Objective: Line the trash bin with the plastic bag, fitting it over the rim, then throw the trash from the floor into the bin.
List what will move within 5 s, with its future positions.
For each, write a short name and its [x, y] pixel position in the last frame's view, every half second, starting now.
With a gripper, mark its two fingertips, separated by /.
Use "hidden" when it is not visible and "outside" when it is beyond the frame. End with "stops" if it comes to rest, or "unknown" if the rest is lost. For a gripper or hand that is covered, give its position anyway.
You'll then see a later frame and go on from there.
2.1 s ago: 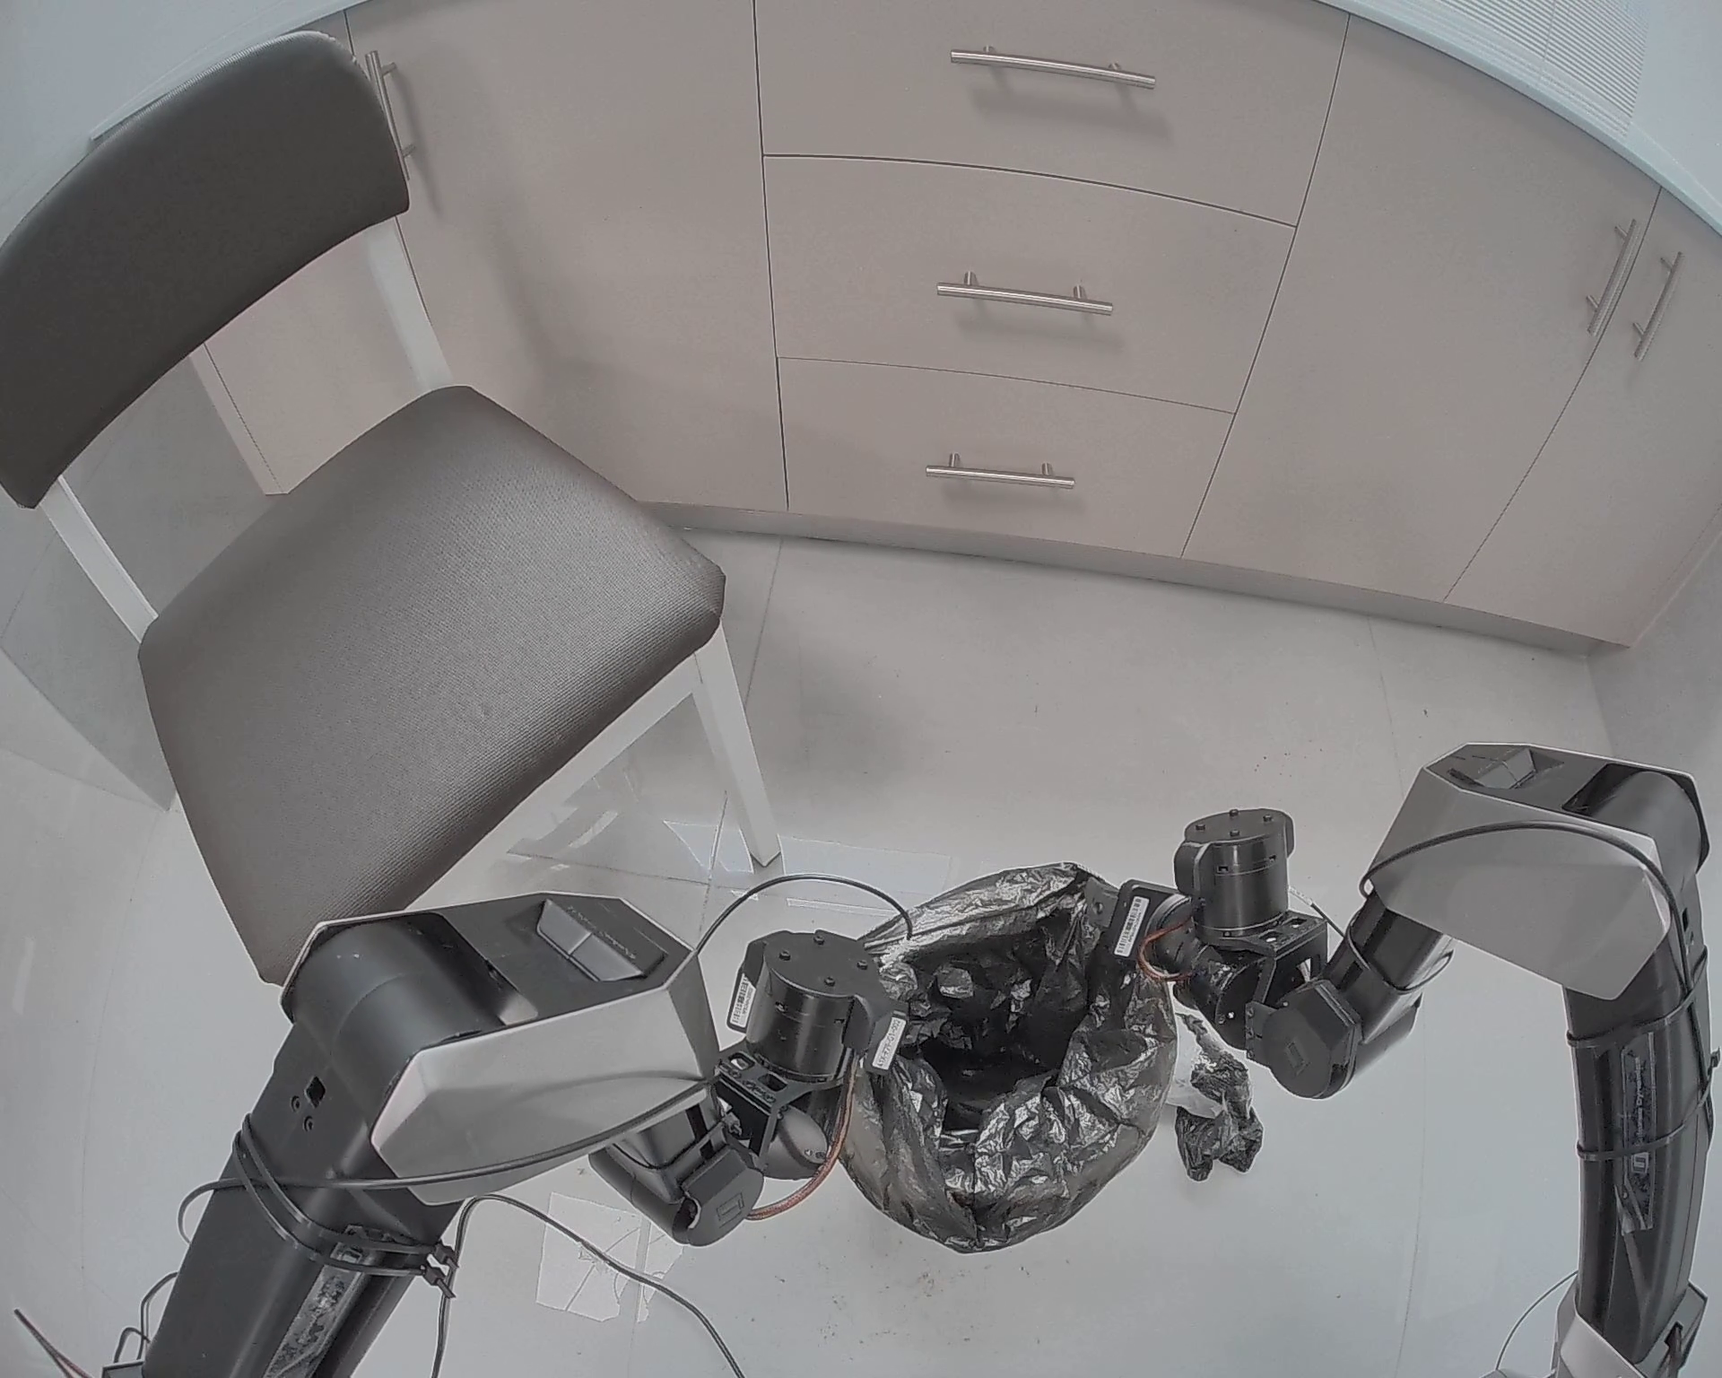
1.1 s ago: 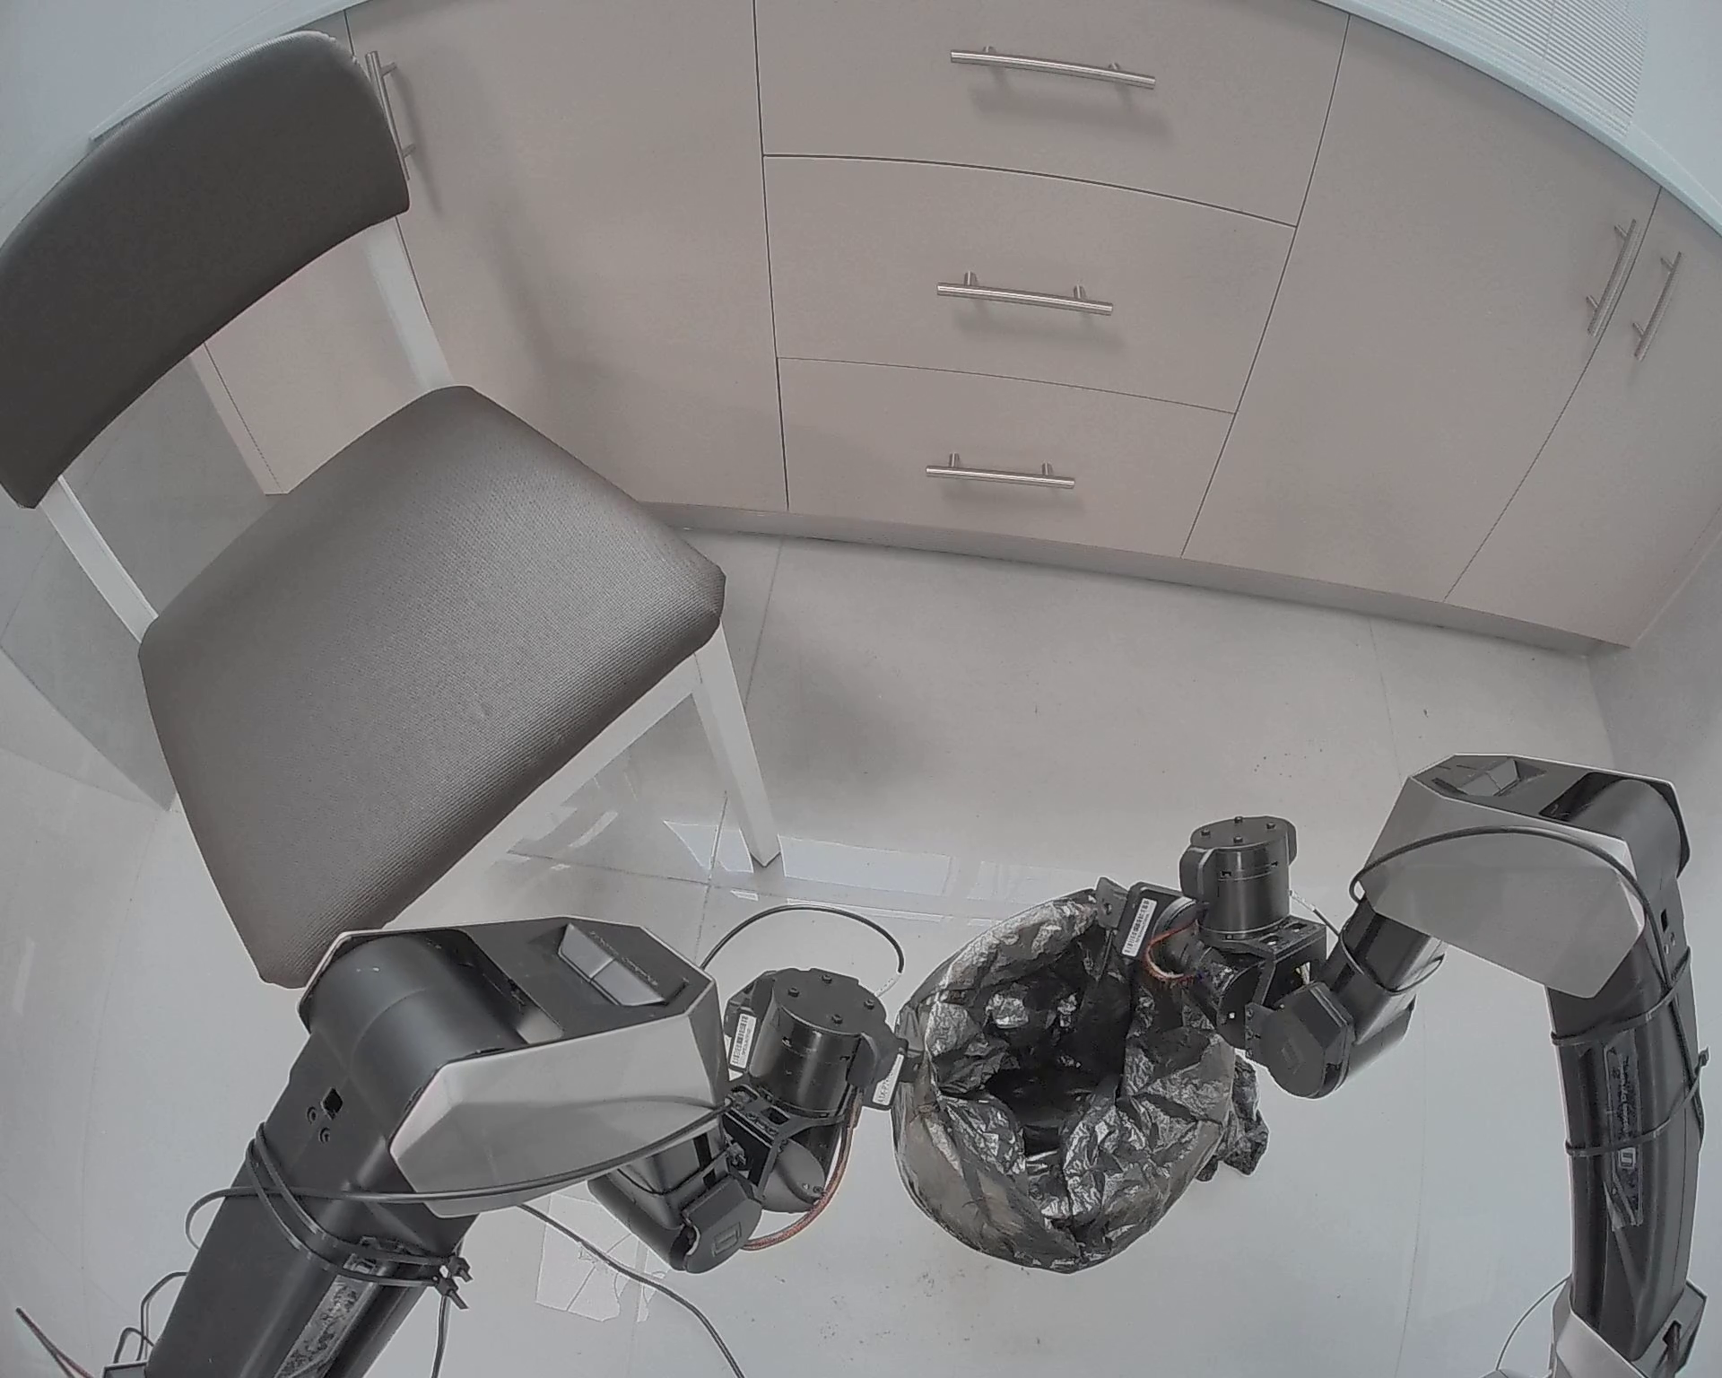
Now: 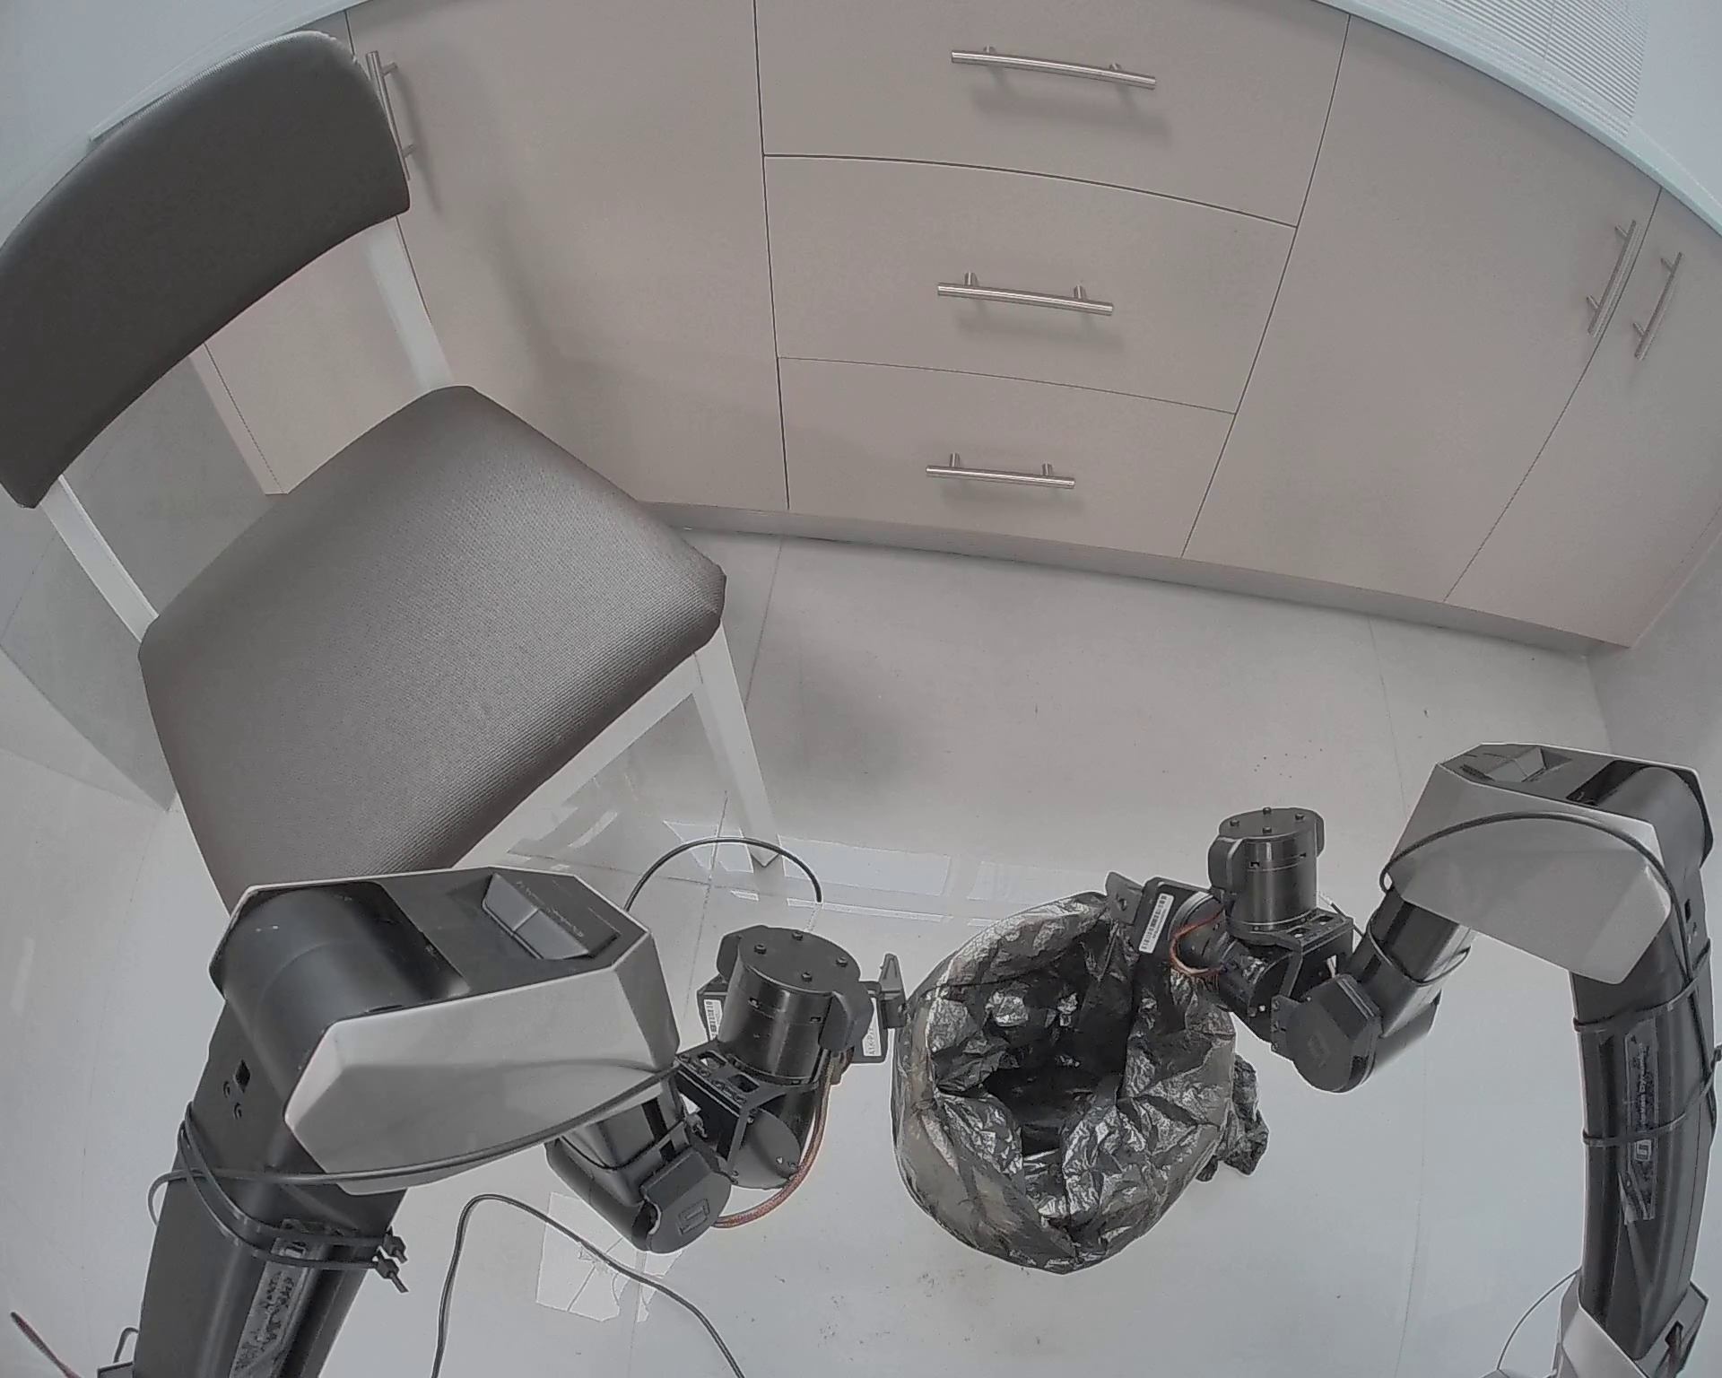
round trash bin: [1057, 1079] [1060, 1079] [1062, 1079] [1063, 1079] [1062, 1063] [1060, 1036] stops
black plastic bin liner: [1063, 1082] [1065, 1082] [1067, 1082] [1068, 1082] [1066, 1065] [1063, 1036] stops
robot's left gripper: [752, 971]/[887, 968] [811, 1008]/[950, 1015] [845, 1052]/[980, 1073] [814, 1023]/[948, 1038] [799, 1011]/[929, 1024] [792, 993]/[923, 999] stops
robot's right gripper: [1117, 877]/[1222, 902] [1109, 934]/[1215, 937] [1115, 948]/[1221, 949] [1117, 943]/[1222, 945] [1121, 911]/[1226, 920] [1117, 906]/[1221, 917] [1114, 980]/[1218, 964] [1168, 996]/[1271, 977] [1191, 988]/[1291, 971] [1126, 1005]/[1230, 979] [1097, 1068]/[1202, 1032]

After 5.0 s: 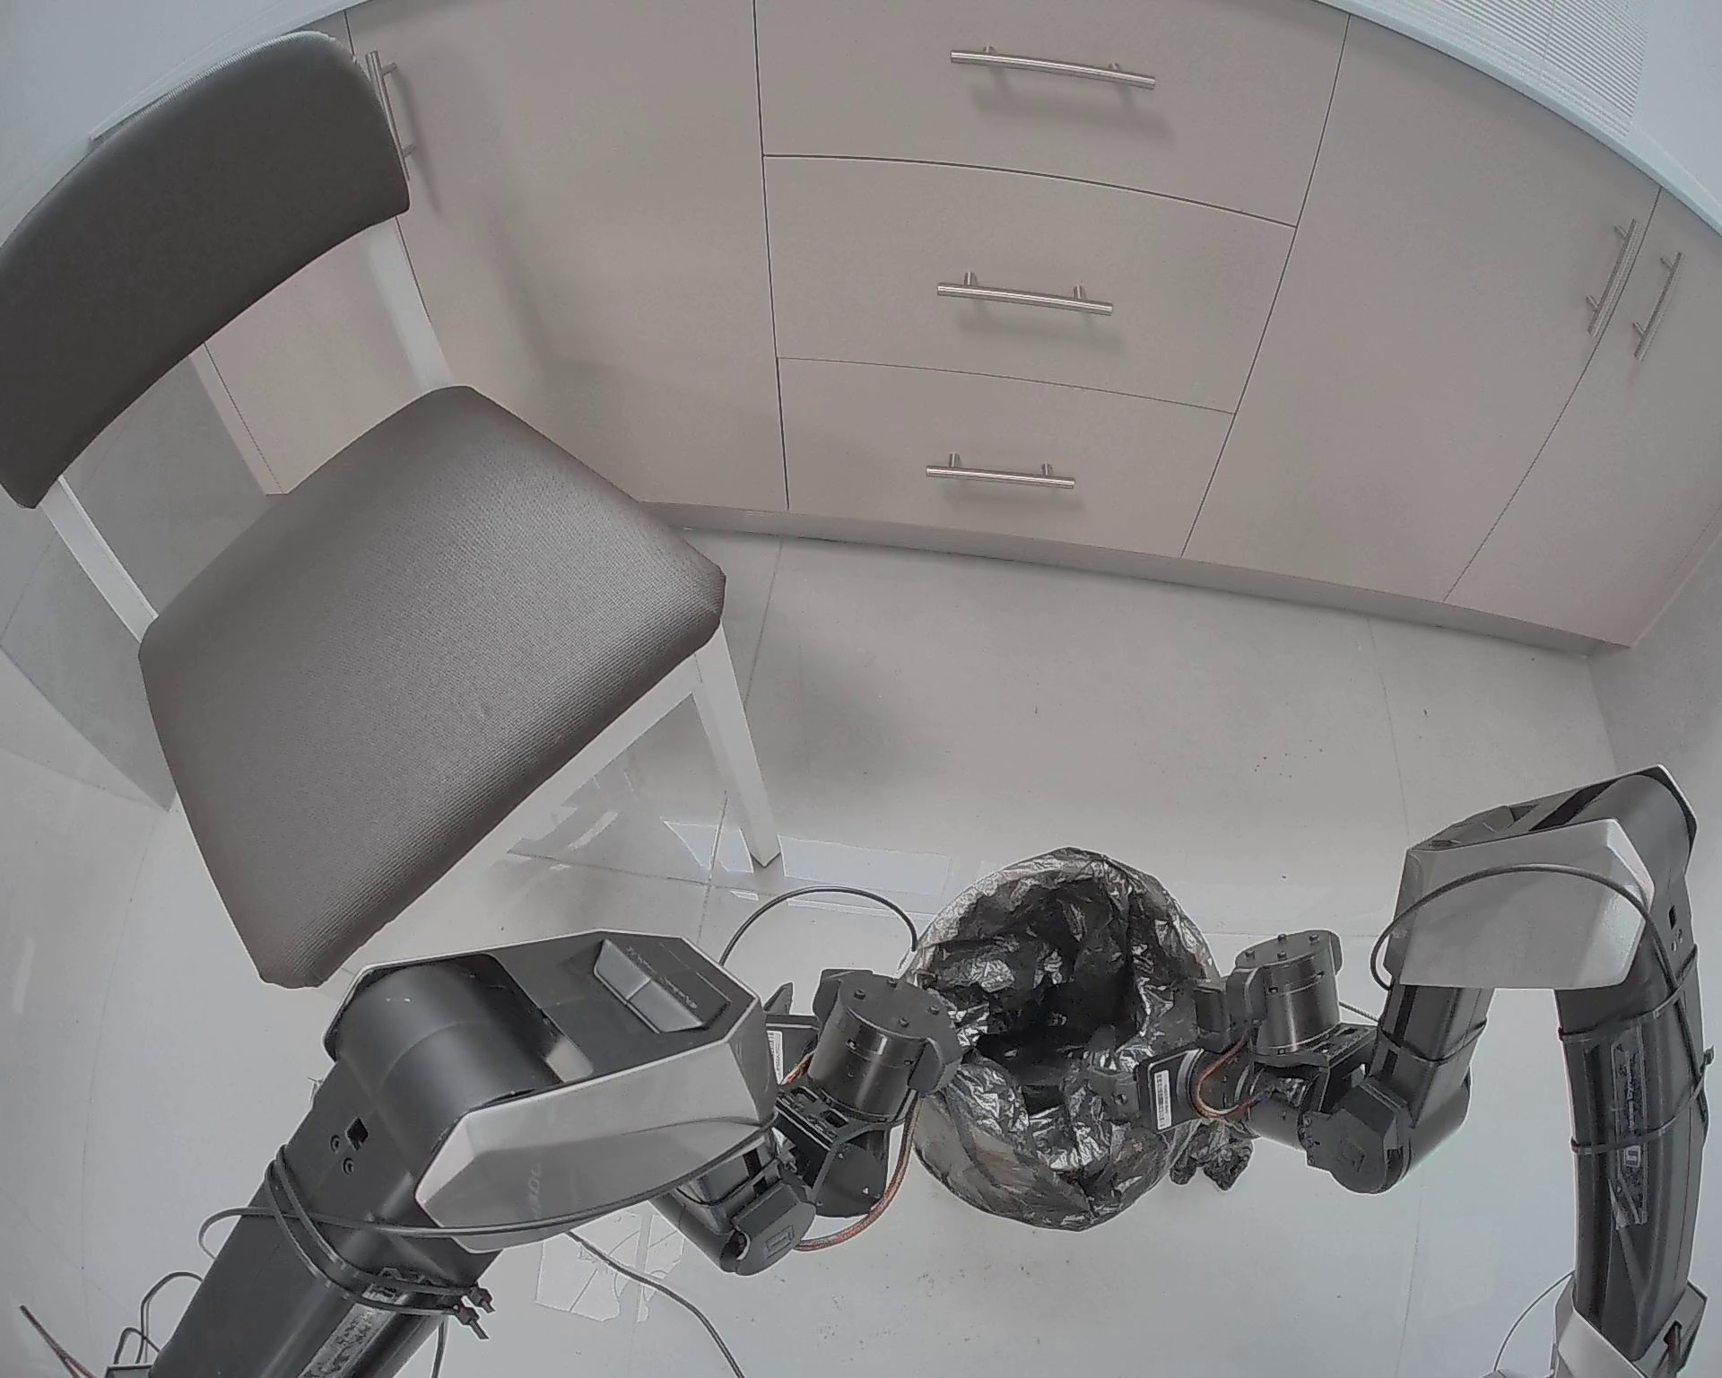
robot's left gripper: [793, 998]/[926, 1002] [791, 1004]/[923, 1010] [789, 1017]/[928, 1028] [745, 963]/[905, 971] [484, 898]/[651, 900] [141, 927]/[280, 940] [7, 1097]/[110, 1102] [15, 1170]/[107, 1158] stops
robot's right gripper: [1097, 1068]/[1202, 1032] [1105, 1078]/[1209, 1035] [1136, 957]/[1219, 957] [1220, 846]/[1307, 865] [1237, 859]/[1323, 870] [1231, 858]/[1315, 855] [1212, 924]/[1291, 900] [1179, 1035]/[1256, 1006] [1197, 1009]/[1276, 989] [1244, 895]/[1319, 864] [1191, 950]/[1264, 912]

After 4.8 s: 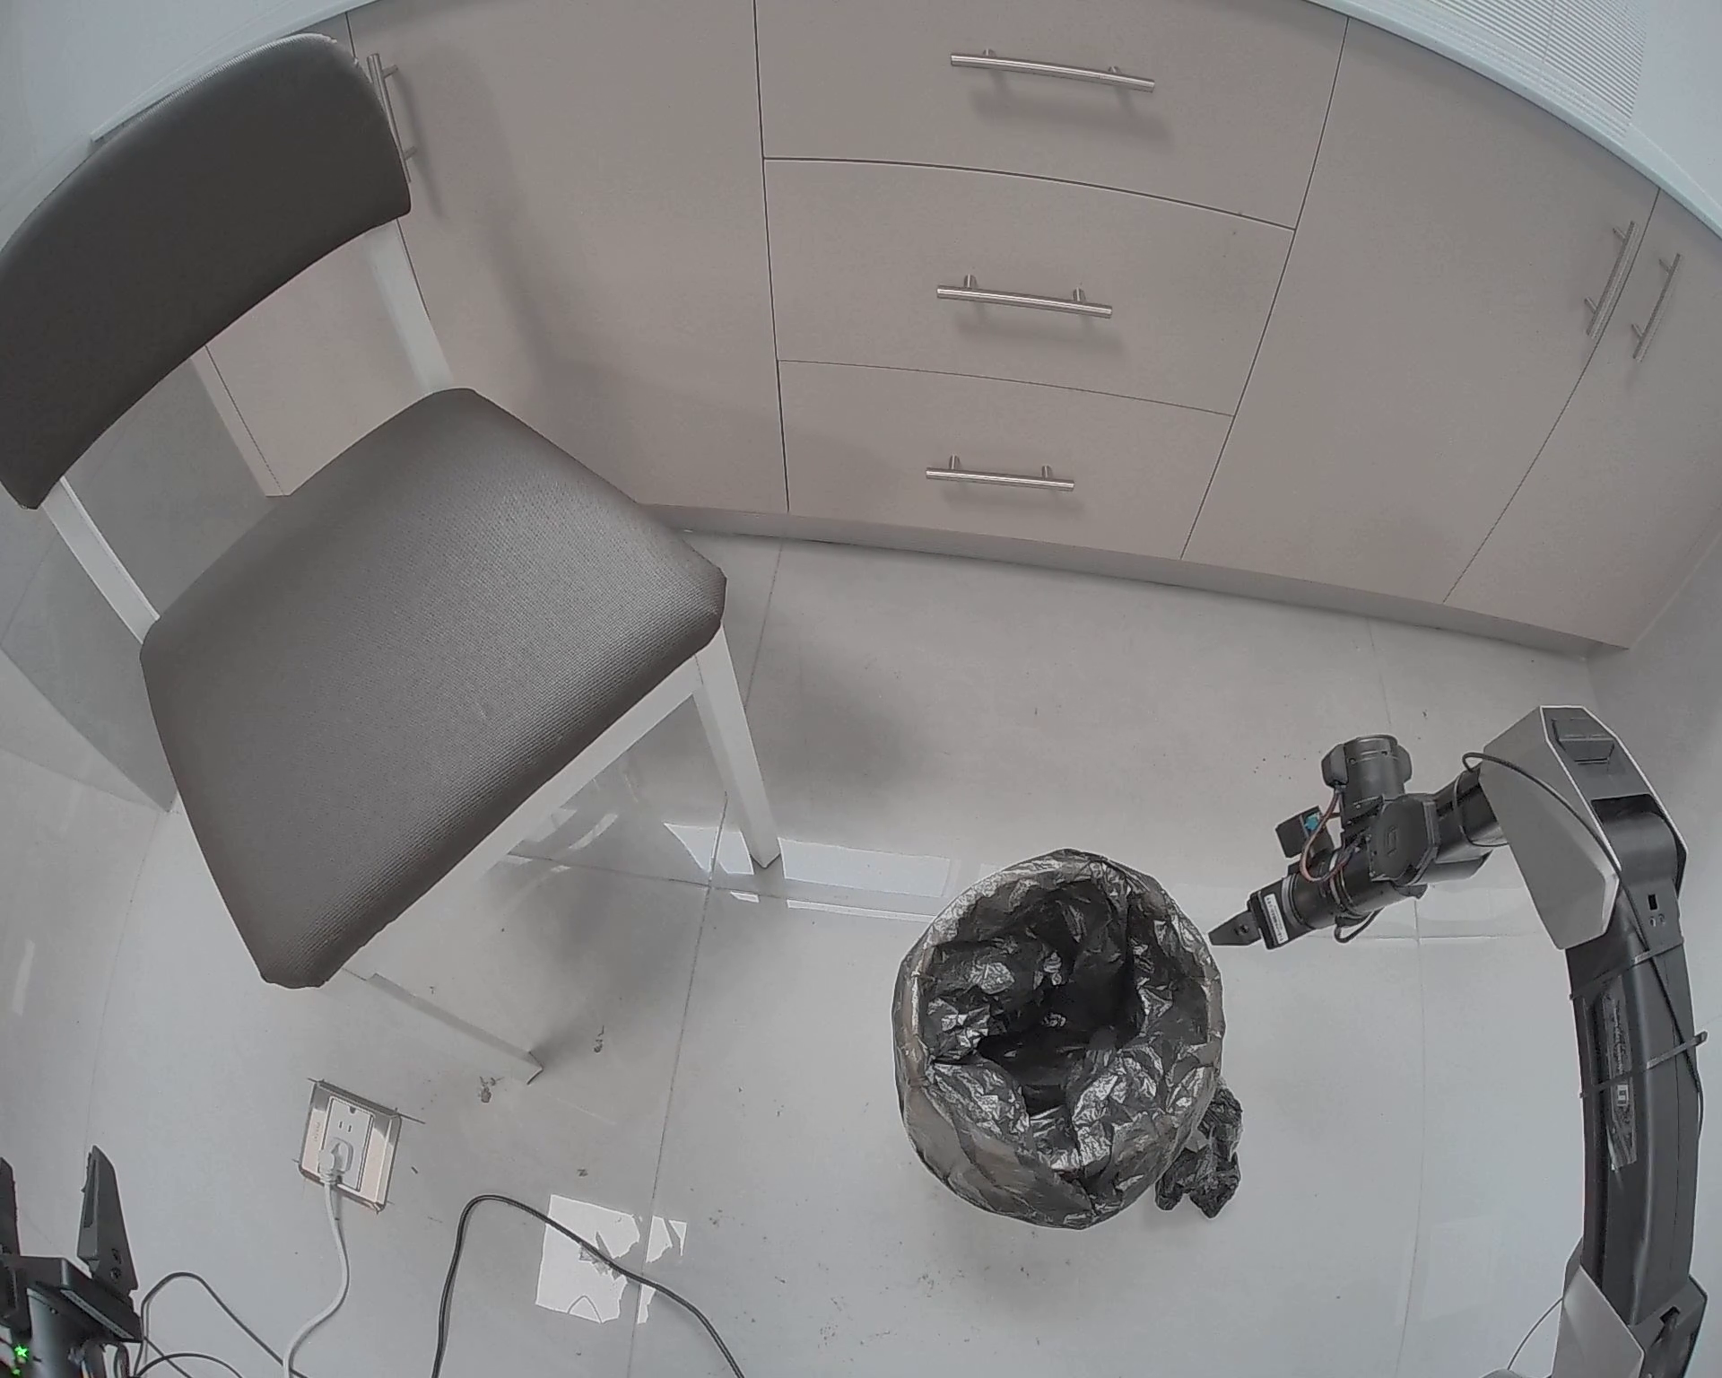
crumpled black and white plastic trash: [1187, 1125] [1187, 1125] [1187, 1125] [1186, 1126] [1183, 1130] [1180, 1133] [1195, 1112] [1235, 1052] [1286, 821] [1310, 689] [1253, 729]
robot's left gripper: [15, 1169]/[104, 1156] [15, 1168]/[103, 1155] [15, 1168]/[102, 1155] [18, 1169]/[99, 1153] [18, 1168]/[99, 1153] [17, 1168]/[97, 1153] [17, 1168]/[97, 1153] [15, 1161]/[109, 1163] [45, 1158]/[150, 1184] [64, 1160]/[174, 1201] [74, 1161]/[190, 1212]
robot's right gripper: [1219, 934]/[1293, 900] [1169, 965]/[1242, 928] [1155, 990]/[1227, 953] [1155, 1060]/[1226, 1025] [1141, 1090]/[1212, 1054] [1142, 1100]/[1214, 1068] [1176, 1097]/[1183, 1094] [1228, 1002]/[1236, 1000] [1281, 767]/[1289, 766] [1295, 615]/[1305, 613] [1232, 645]/[1243, 642]

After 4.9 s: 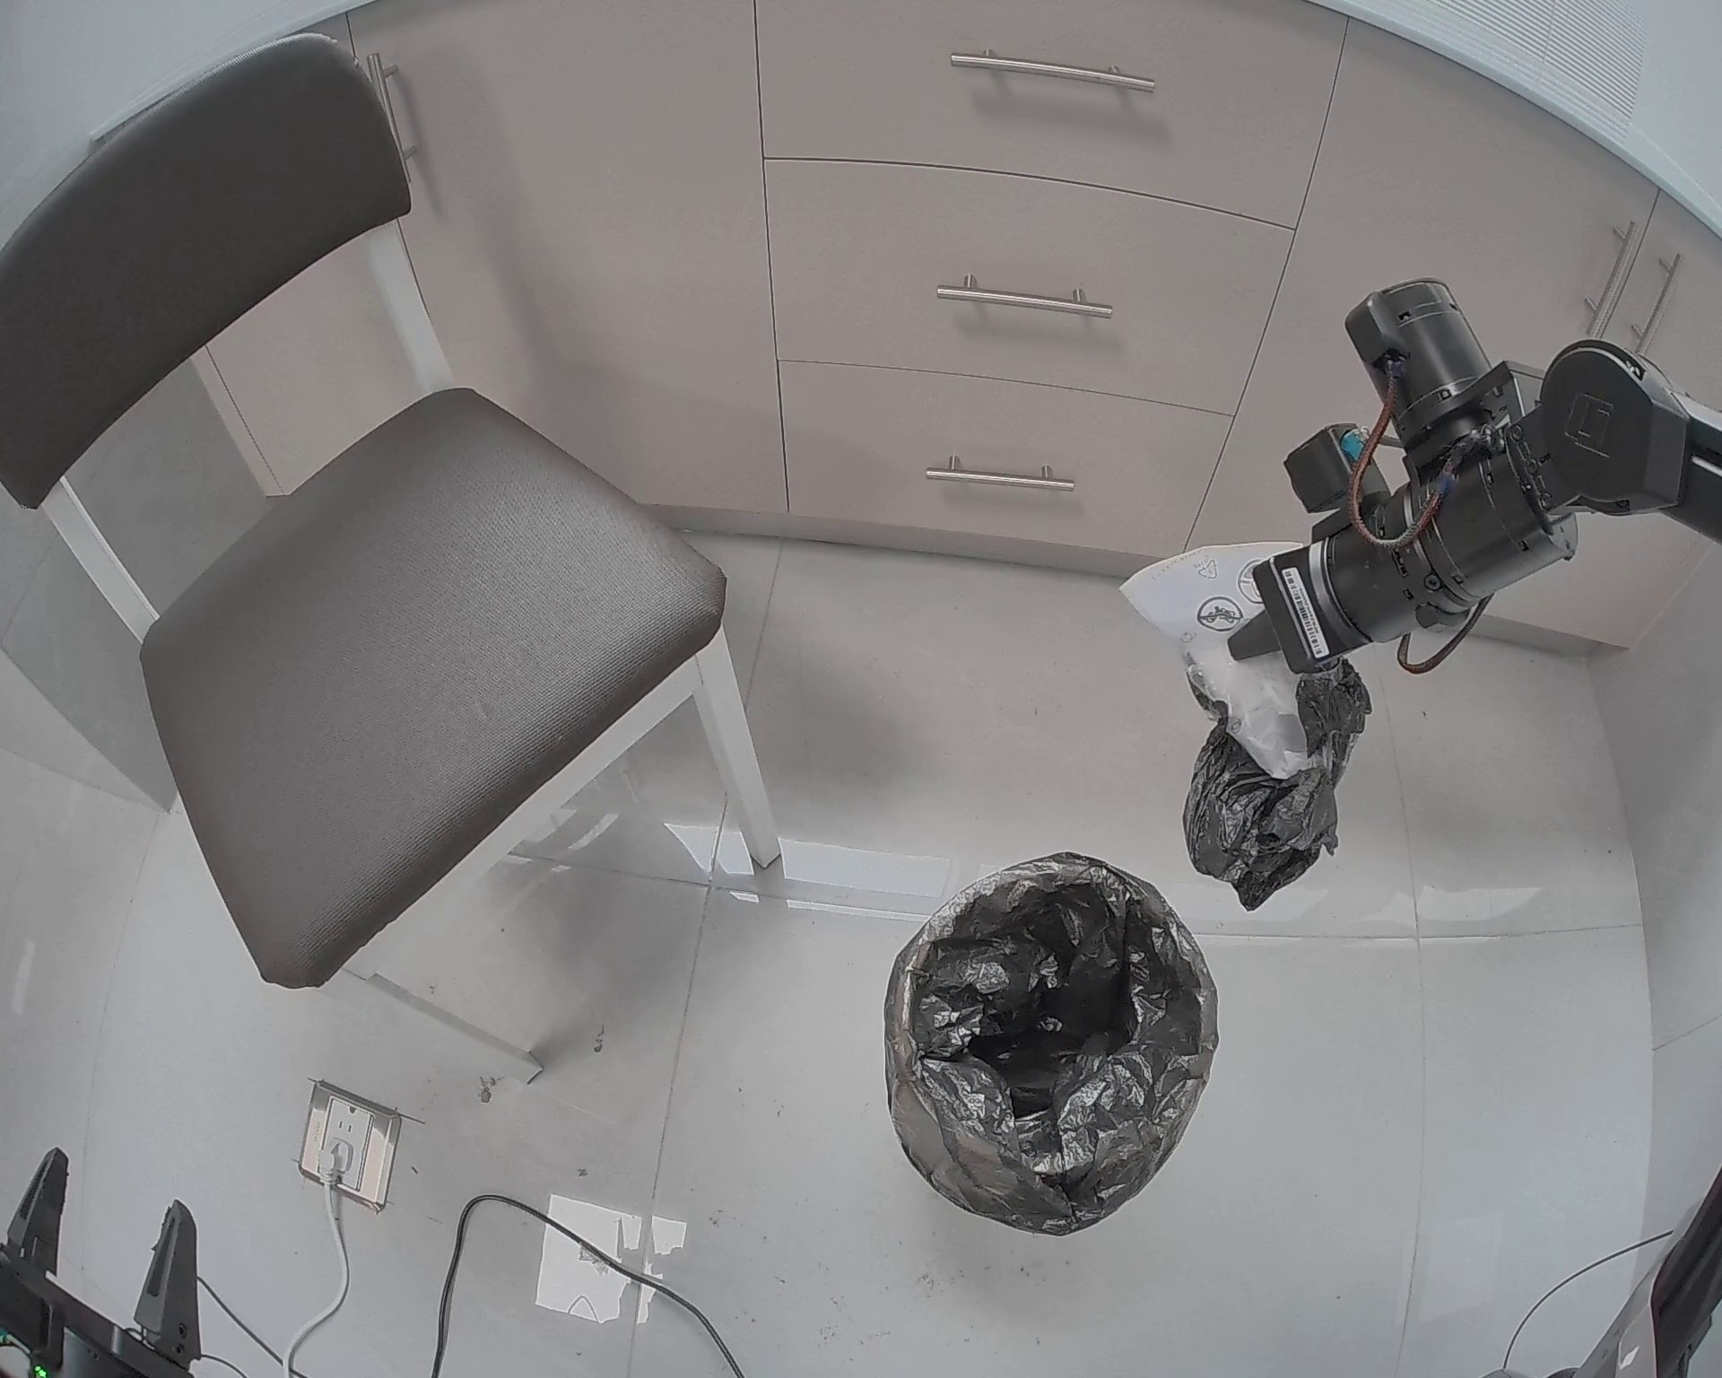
crumpled black and white plastic trash: [1257, 724] [1239, 751] [1164, 771] [1082, 820] [1023, 912] [1014, 969] [1020, 998] [1021, 1006] [1023, 1020] stops
robot's right gripper: [1236, 644]/[1246, 640] [1214, 672]/[1224, 668] [1153, 699]/[1163, 695] [1077, 753]/[1087, 748] [1013, 847]/[1023, 842] [1003, 909]/[1012, 904] [1005, 941]/[1014, 935] [1003, 952]/[1015, 945] [955, 971]/[1052, 912] [983, 940]/[1060, 893] [1008, 907]/[1012, 904]

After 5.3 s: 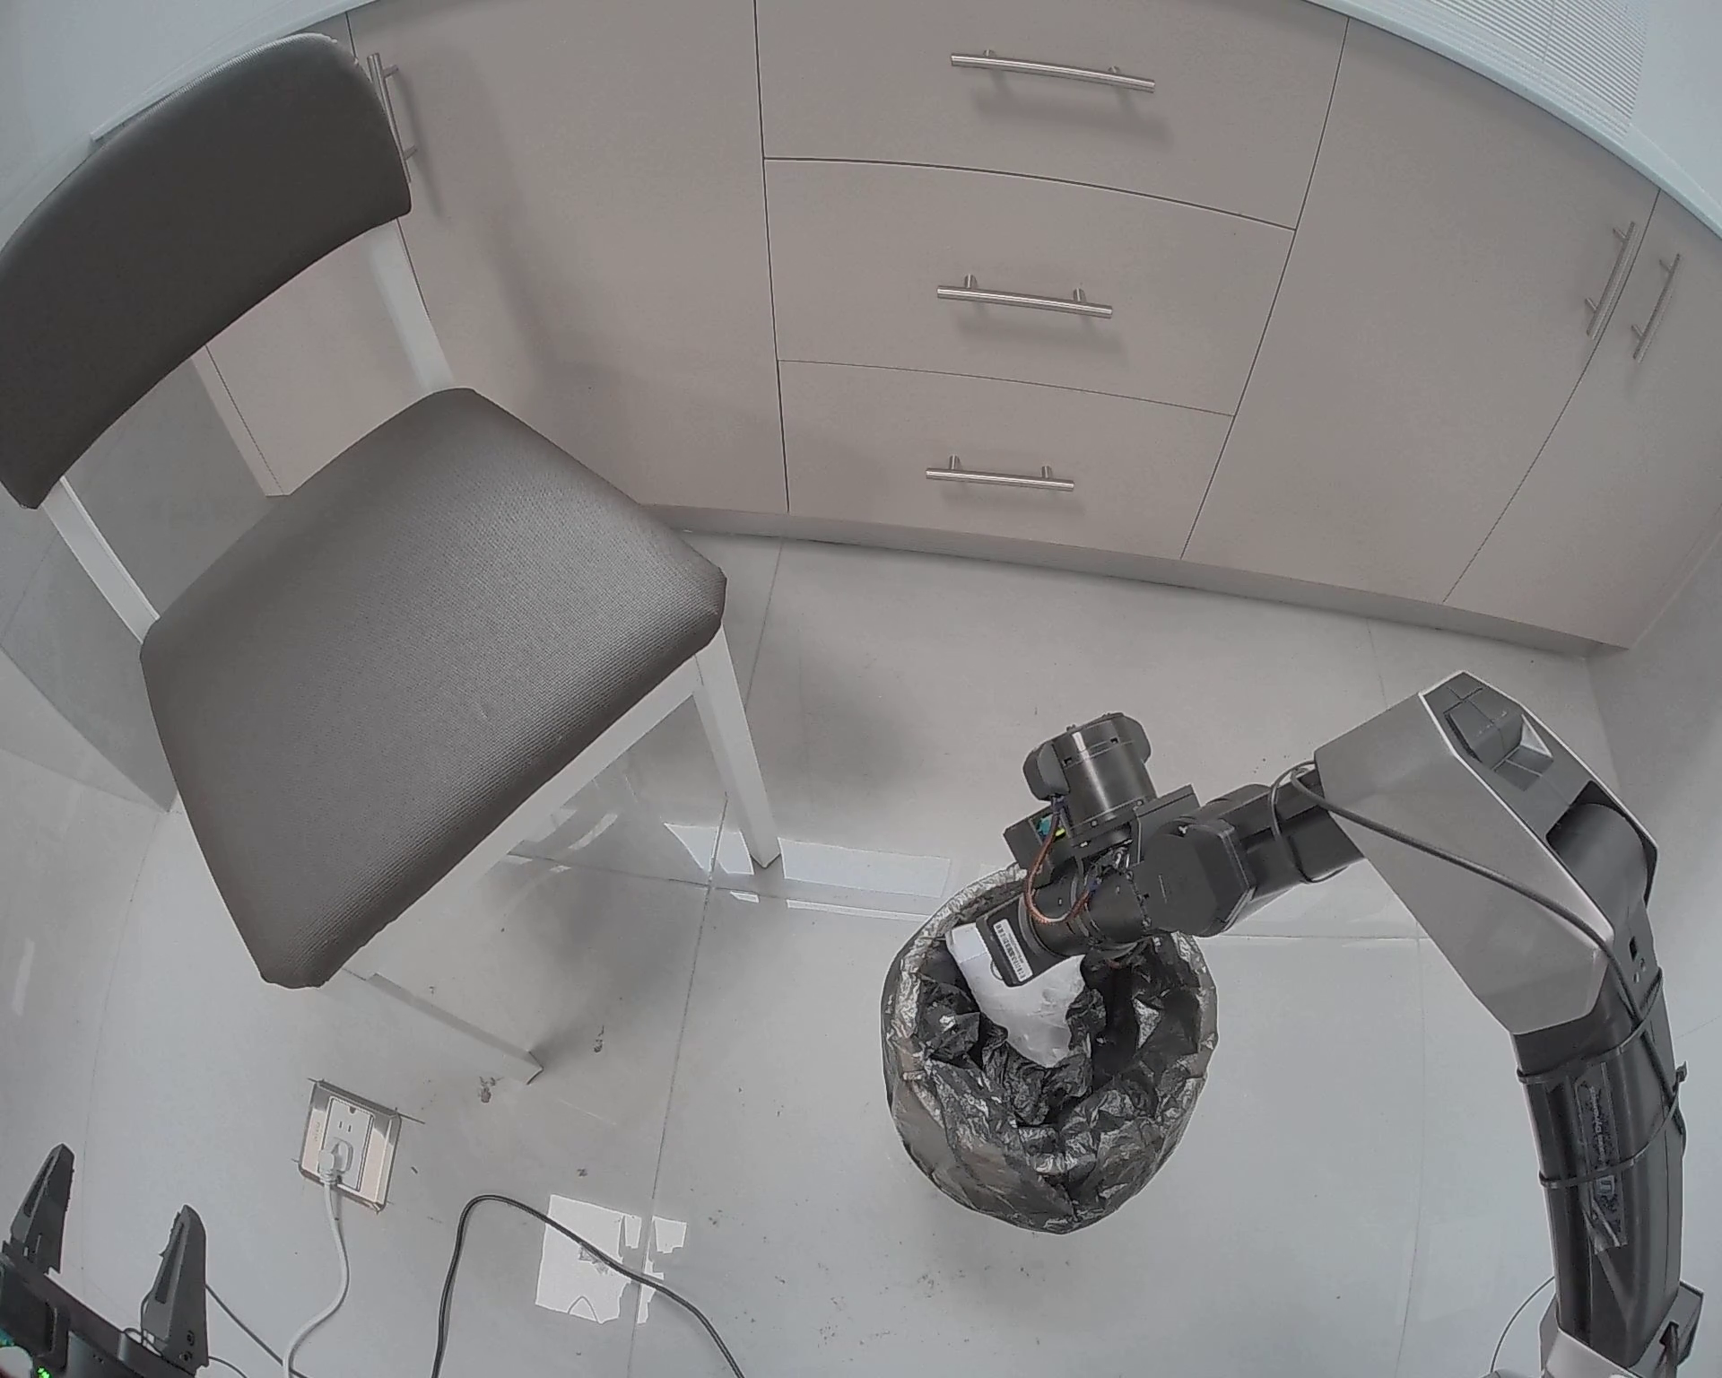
robot's right gripper: [1001, 930]/[1005, 928] [1001, 946]/[1005, 944] [1019, 955]/[1023, 953] [1012, 973]/[1016, 971] [986, 977]/[991, 976] [983, 989]/[987, 988] [983, 944]/[987, 943] [1112, 735]/[1117, 735] [1484, 465]/[1488, 467] outside outside

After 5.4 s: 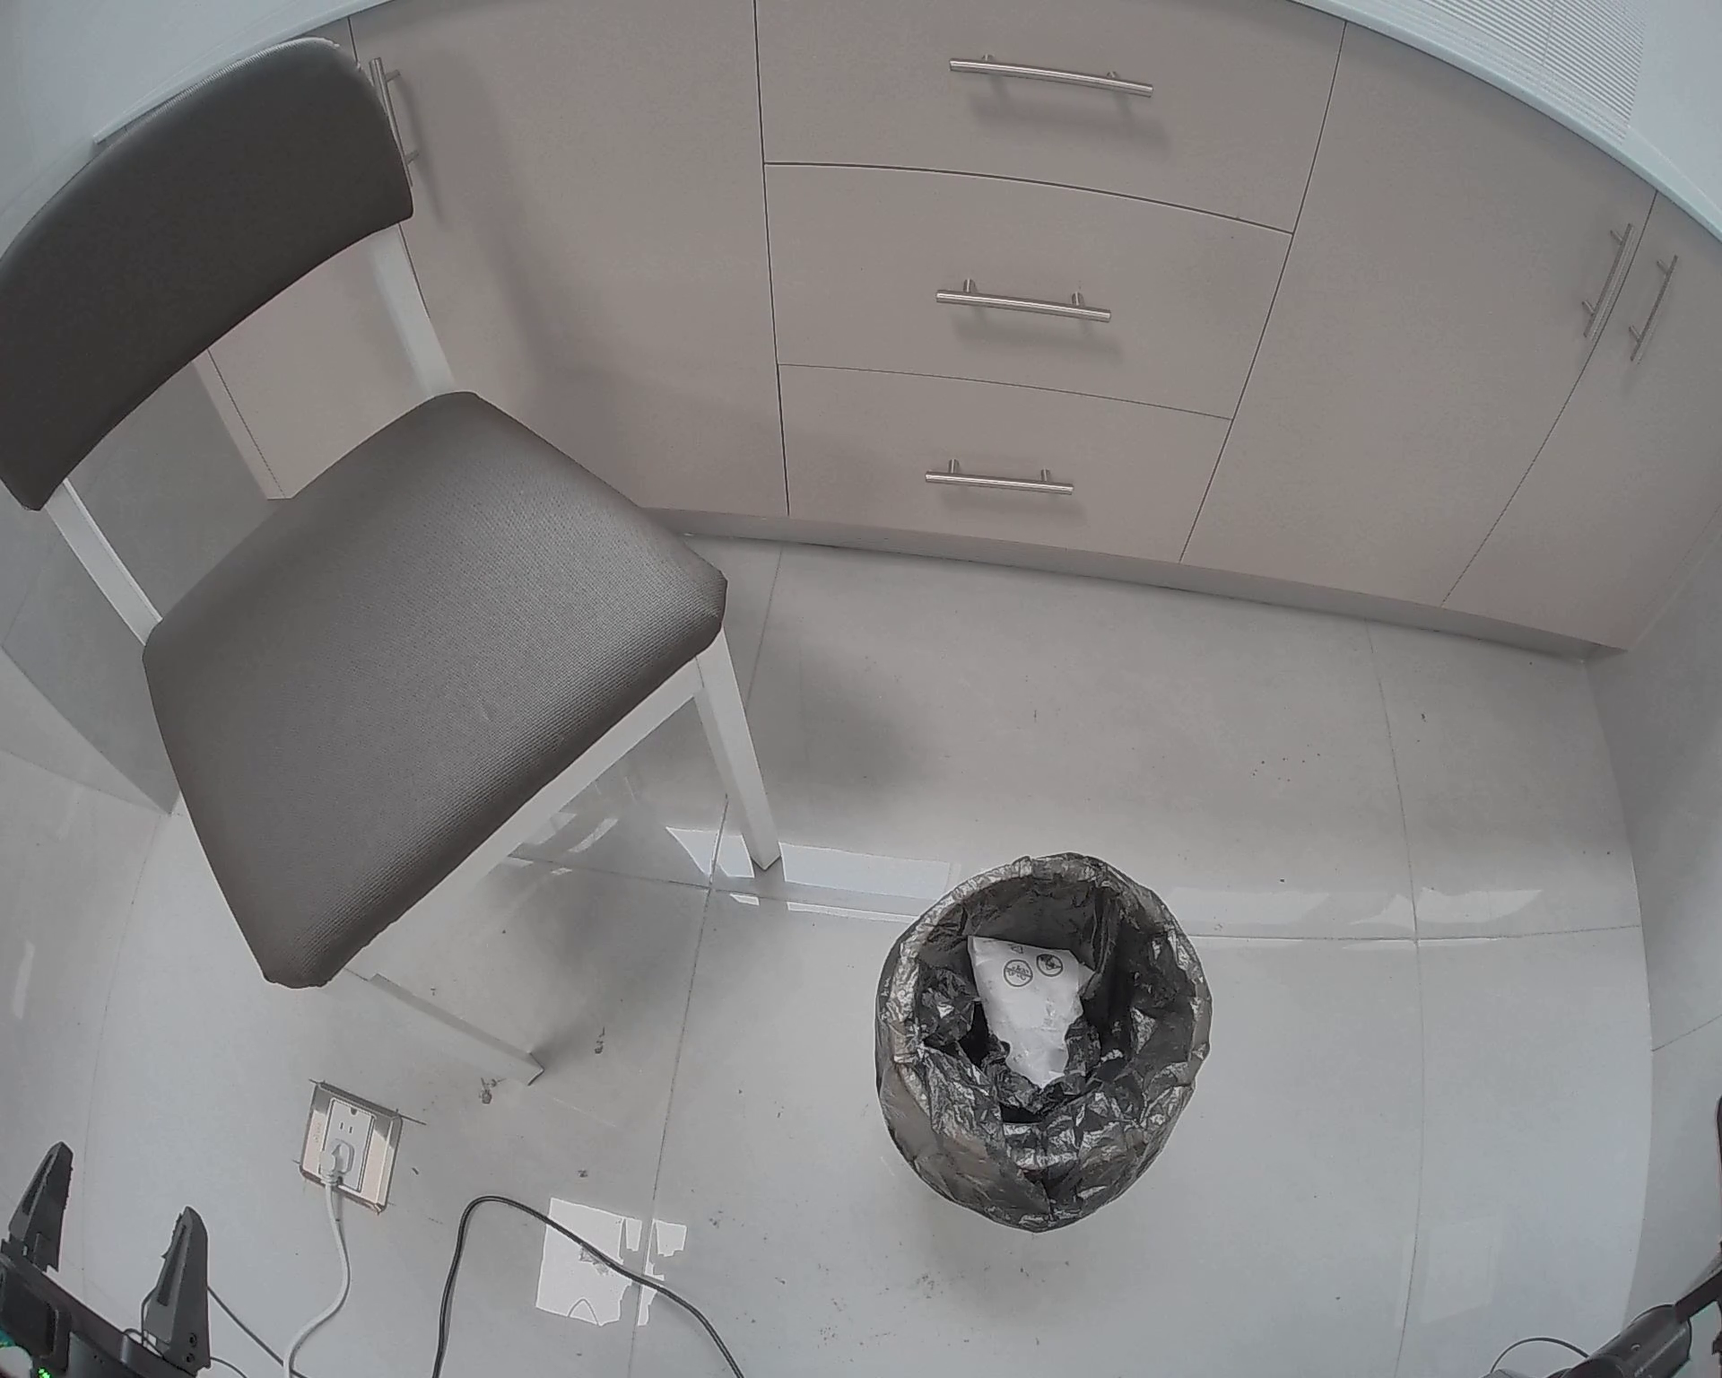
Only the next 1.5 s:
robot's right gripper: outside [1661, 1131]/[1666, 1127] stops

